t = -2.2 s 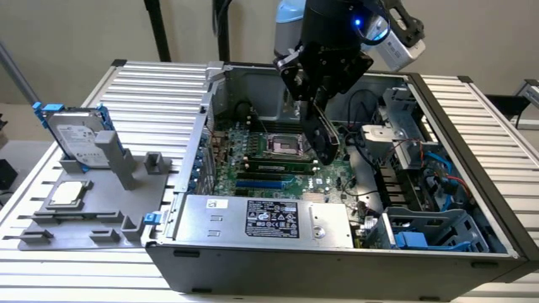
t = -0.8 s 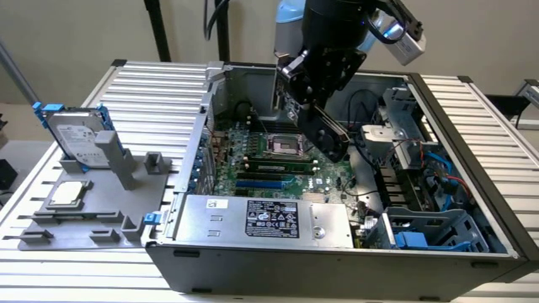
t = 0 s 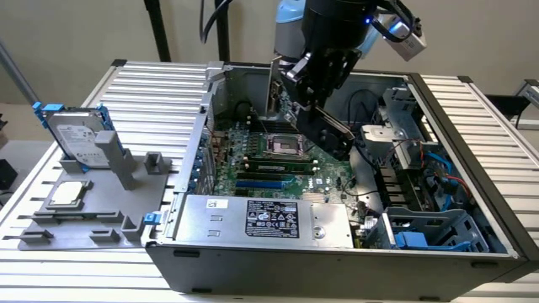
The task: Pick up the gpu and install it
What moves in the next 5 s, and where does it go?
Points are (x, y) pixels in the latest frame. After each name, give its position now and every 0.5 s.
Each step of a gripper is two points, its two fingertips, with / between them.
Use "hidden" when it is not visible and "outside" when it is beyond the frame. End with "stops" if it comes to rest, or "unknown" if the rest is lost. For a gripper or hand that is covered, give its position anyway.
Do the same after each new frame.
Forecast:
black graphics card: (310, 120) (310, 121) (309, 121) (309, 122) (309, 123) (308, 124) (306, 125) (305, 126) (303, 127) (294, 130) (284, 133)
gripper: (314, 115)/(306, 119) (313, 115)/(307, 120) (313, 115)/(307, 121) (312, 116)/(307, 122) (311, 118)/(308, 124) (311, 120)/(308, 126) (310, 120)/(308, 127) (308, 120)/(307, 127) (306, 122)/(305, 130) (299, 126)/(298, 133) (288, 129)/(286, 136)

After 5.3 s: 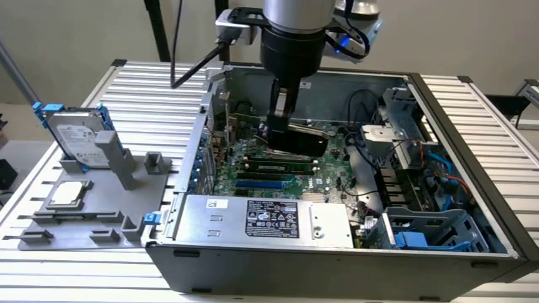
black graphics card: (277, 135) (273, 138) (270, 141) (267, 144) (265, 148) (263, 152) (261, 156) (260, 158) (259, 161) (258, 163) (256, 166)
gripper: (281, 131)/(279, 138) (272, 134)/(271, 142) (271, 139)/(269, 146) (270, 141)/(269, 148) (269, 144)/(268, 152) (266, 149)/(266, 157) (264, 153)/(263, 160) (264, 156)/(263, 164) (263, 159)/(263, 166) (261, 161)/(261, 169) (260, 164)/(259, 172)

